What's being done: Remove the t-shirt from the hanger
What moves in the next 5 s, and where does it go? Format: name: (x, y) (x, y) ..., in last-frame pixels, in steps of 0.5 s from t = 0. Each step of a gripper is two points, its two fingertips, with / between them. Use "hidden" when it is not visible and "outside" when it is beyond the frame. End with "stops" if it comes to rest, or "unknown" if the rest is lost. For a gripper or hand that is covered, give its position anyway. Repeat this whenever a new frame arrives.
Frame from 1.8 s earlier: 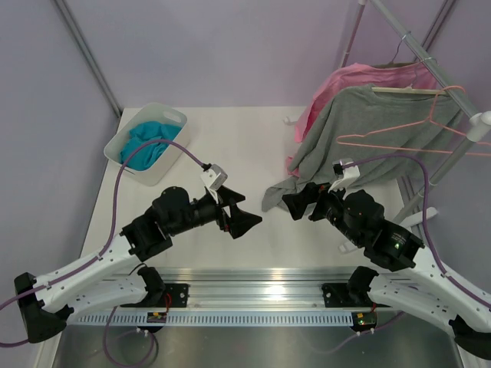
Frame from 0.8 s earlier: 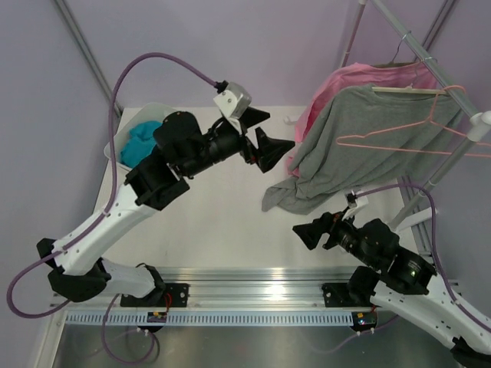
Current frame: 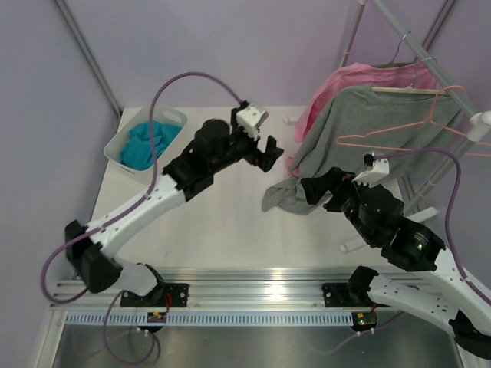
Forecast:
grey t-shirt: (362, 143) (362, 143) (362, 143) (362, 143) (362, 143) (356, 142) (352, 141) (352, 138) (346, 138) (341, 137) (339, 139)
cream plastic hanger: (407, 94) (407, 94) (407, 94) (406, 94) (405, 94) (397, 87) (391, 78) (393, 73) (380, 74) (362, 76) (360, 77)
dark olive hanger: (391, 67) (391, 67) (391, 67) (391, 67) (391, 66) (390, 66) (388, 65) (388, 64) (384, 61) (378, 57) (377, 56)
robot's left gripper: (259, 131)/(283, 150) (232, 200)/(254, 213) (237, 211)/(257, 225) (234, 210)/(254, 225) (233, 210)/(252, 225) (231, 210)/(250, 225) (231, 210)/(250, 225) (231, 211)/(251, 225) (231, 211)/(250, 225) (222, 206)/(241, 223) (212, 206)/(231, 221)
robot's right gripper: (302, 179)/(327, 182) (323, 103)/(352, 122) (347, 87)/(372, 110) (341, 90)/(362, 107) (347, 98)/(357, 106) (363, 98)/(365, 100) (367, 91)/(367, 91) (370, 87)/(370, 87) (357, 91)/(357, 91) (330, 100)/(330, 100) (331, 104)/(331, 104)

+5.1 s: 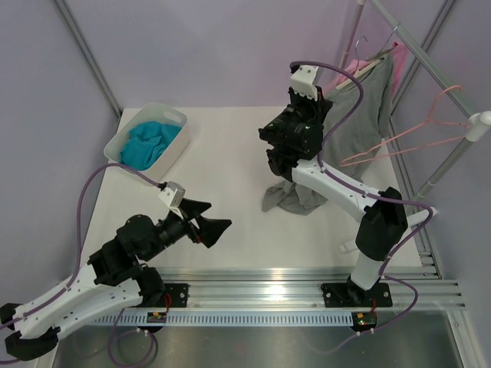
grey t-shirt: (339, 139) (334, 136) (331, 134) (335, 138) (333, 136) (324, 134) (311, 137) (294, 142) (274, 155) (277, 203) (278, 229)
cream plastic hanger: (361, 77) (348, 76) (338, 74) (361, 69) (362, 62) (346, 59) (318, 64) (277, 76) (230, 103) (236, 179) (241, 224)
robot's left gripper: (211, 205)/(231, 220) (214, 197)/(236, 211) (213, 195)/(235, 208) (214, 195)/(237, 208) (217, 195)/(239, 209) (211, 191)/(233, 207) (196, 189)/(218, 205) (177, 187)/(196, 206) (175, 190)/(195, 209) (181, 182)/(198, 214) (217, 178)/(227, 217)
robot's right gripper: (332, 103)/(332, 103) (315, 99)/(315, 99) (310, 99)/(310, 99) (335, 86)/(336, 86) (346, 80)/(346, 80) (325, 76)/(325, 76) (293, 85)/(293, 85) (267, 93)/(268, 93) (232, 116)/(232, 116) (299, 184)/(299, 184) (280, 231)/(280, 231)

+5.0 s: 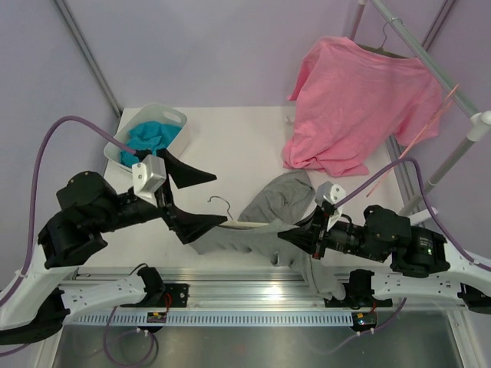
grey t-shirt: (278, 229) (276, 228) (270, 229) (267, 229) (266, 229) (255, 228) (241, 228) (233, 229) (234, 229) (247, 228) (249, 232)
cream plastic hanger: (239, 225) (261, 220) (256, 223) (254, 225) (252, 226) (239, 219) (225, 211) (217, 209) (214, 210) (213, 195) (219, 180)
robot's left gripper: (216, 177)/(226, 216) (236, 190)/(240, 230) (262, 209)/(260, 229) (260, 219)/(259, 230) (260, 224)/(260, 224) (252, 208)/(253, 209) (227, 201)/(228, 202) (217, 198)/(217, 199) (213, 200)/(213, 200) (203, 200)/(204, 200) (194, 187)/(194, 188)
robot's right gripper: (279, 231)/(279, 231) (310, 231)/(310, 231) (303, 233)/(303, 233) (304, 233)/(304, 233) (303, 233)/(303, 233) (296, 233)/(306, 206) (296, 201)/(296, 201) (314, 180)/(314, 180) (327, 172)/(327, 172) (318, 181)/(318, 181) (317, 180)/(317, 180)

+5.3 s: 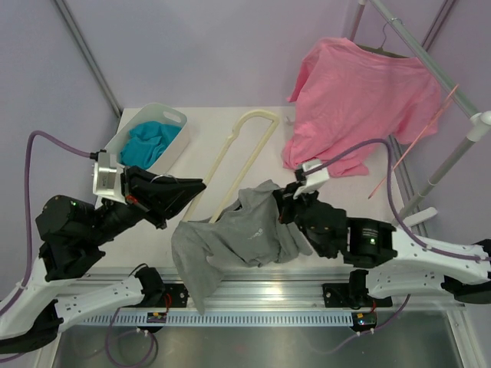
grey t-shirt: (239, 236) (234, 225) (228, 214) (230, 212) (233, 215) (237, 217) (243, 220) stops
cream plastic hanger: (226, 176) (209, 141) (193, 107) (197, 86) (206, 83) (199, 87) (186, 93) (208, 178) (218, 235) (231, 247) (236, 248)
robot's left gripper: (205, 181)/(205, 182) (206, 156)/(206, 156) (175, 120)/(176, 120) (187, 101)/(187, 102) (183, 102)/(184, 102) (205, 97)/(206, 98) (178, 106)/(178, 106) (197, 178)/(197, 179) (219, 232)/(219, 233) (234, 238)/(234, 239) (237, 240)/(237, 241)
robot's right gripper: (275, 188)/(275, 188) (257, 195)/(257, 195) (249, 166)/(249, 166) (237, 172)/(237, 172) (236, 173)/(236, 173) (231, 155)/(231, 155) (235, 158)/(262, 151) (281, 185)/(304, 159) (280, 222)/(289, 188) (254, 235)/(256, 212) (255, 246)/(255, 234)

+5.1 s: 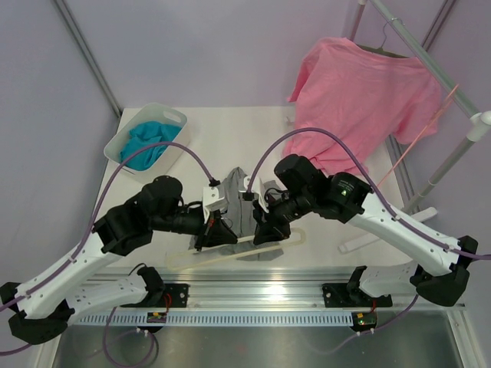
cream plastic hanger: (236, 248) (259, 230) (281, 212) (303, 188) (320, 141) (342, 116) (360, 112) (379, 108) (397, 101) (411, 92) (412, 95)
robot's left gripper: (238, 240)/(238, 240) (237, 221)/(242, 251) (211, 180)/(233, 203) (178, 173)/(207, 188) (187, 185)/(215, 199) (188, 187)/(216, 201) (200, 187)/(227, 202) (206, 190)/(232, 207) (214, 195)/(238, 213) (211, 199)/(234, 217) (211, 206)/(233, 223)
robot's right gripper: (255, 242)/(255, 240) (255, 241)/(255, 241) (272, 218)/(272, 218) (315, 200)/(315, 200) (313, 153)/(313, 153) (329, 130)/(329, 130) (352, 120)/(352, 120) (367, 113)/(367, 113) (378, 114)/(378, 114) (386, 107)/(386, 107) (386, 107)/(386, 107)

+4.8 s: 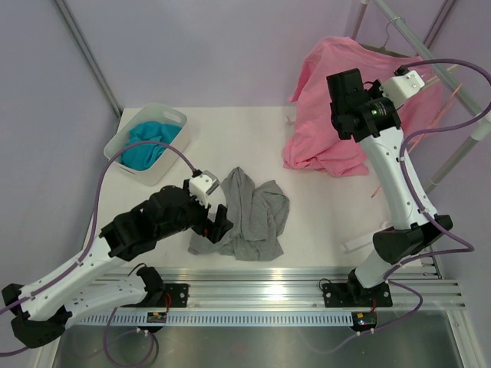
grey t-shirt: (244, 220) (244, 220) (244, 220) (244, 220) (244, 220) (244, 220) (244, 220) (244, 220) (245, 218) (241, 207) (221, 195)
cream plastic hanger: (412, 97) (411, 92) (427, 90) (426, 101) (427, 108) (414, 109) stops
robot's left gripper: (211, 206)/(233, 224) (211, 206)/(233, 224) (211, 205)/(234, 223) (211, 204)/(233, 222) (213, 205)/(234, 224) (221, 204)/(241, 224) (220, 205)/(242, 222) (224, 211)/(247, 226) (233, 222)/(254, 235) (250, 217)/(251, 218) (202, 141)/(205, 141)
robot's right gripper: (388, 108)/(388, 108) (385, 105)/(385, 105) (397, 102)/(397, 102) (401, 109)/(401, 109) (389, 96)/(407, 123) (387, 126)/(415, 149) (363, 158)/(395, 172) (336, 185)/(365, 189) (316, 203)/(338, 197) (319, 211)/(339, 201) (318, 212)/(335, 201)

